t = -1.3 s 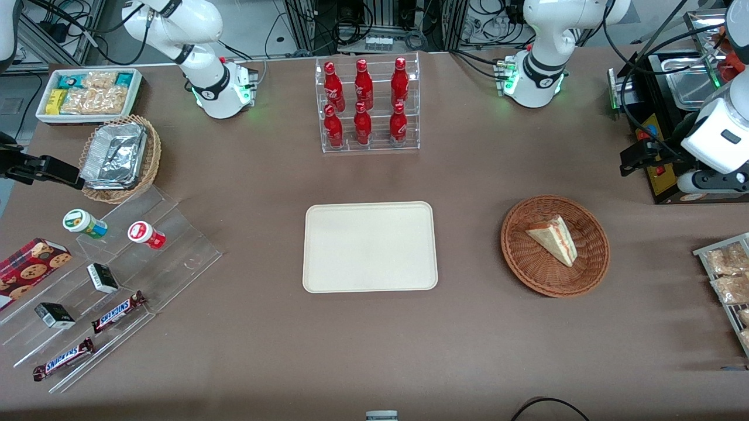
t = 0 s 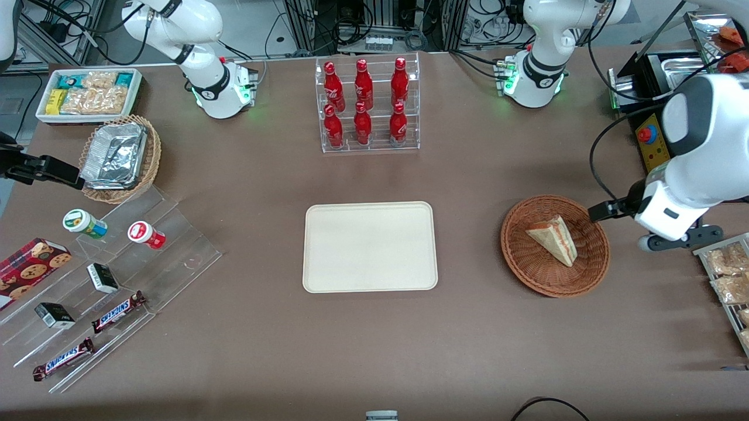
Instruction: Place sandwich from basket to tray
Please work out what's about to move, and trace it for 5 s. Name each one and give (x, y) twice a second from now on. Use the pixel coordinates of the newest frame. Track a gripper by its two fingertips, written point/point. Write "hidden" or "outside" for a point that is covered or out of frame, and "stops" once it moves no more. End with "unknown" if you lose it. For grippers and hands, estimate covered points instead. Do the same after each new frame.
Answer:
triangular sandwich: (555, 239) (555, 239) (555, 239) (555, 239) (555, 239) (555, 240) (555, 241) (548, 240) (523, 241) (450, 246) (411, 246)
gripper: (596, 217)/(636, 209) (573, 235)/(605, 219) (562, 238)/(590, 220) (553, 241)/(576, 220) (547, 239)/(570, 218) (546, 236)/(566, 218) (553, 231)/(560, 225) (561, 223)/(565, 220) (526, 219)/(531, 217) (447, 222)/(453, 221) (401, 226)/(406, 226)

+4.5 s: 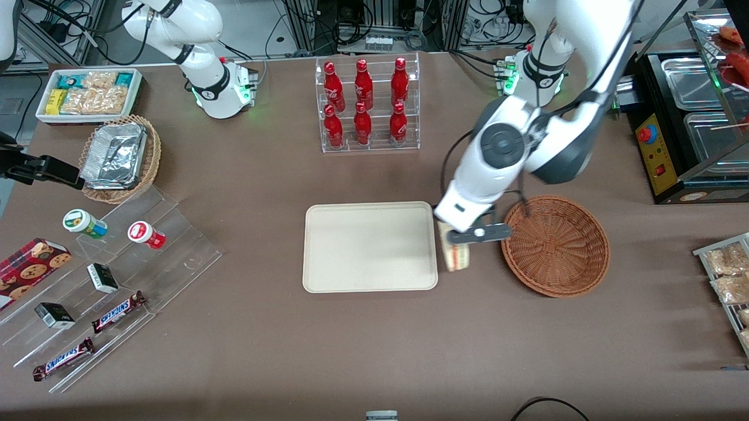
triangular sandwich: (453, 246) (414, 246) (394, 248) stops
gripper: (452, 221)/(457, 221) (403, 226)/(408, 226) (395, 229)/(400, 229) (396, 231)/(401, 232) (394, 233)/(401, 233) (384, 232)/(411, 233) (381, 233)/(413, 235) (393, 233)/(428, 232) (422, 248)/(458, 245) (490, 248)/(527, 246) (547, 234)/(586, 233)

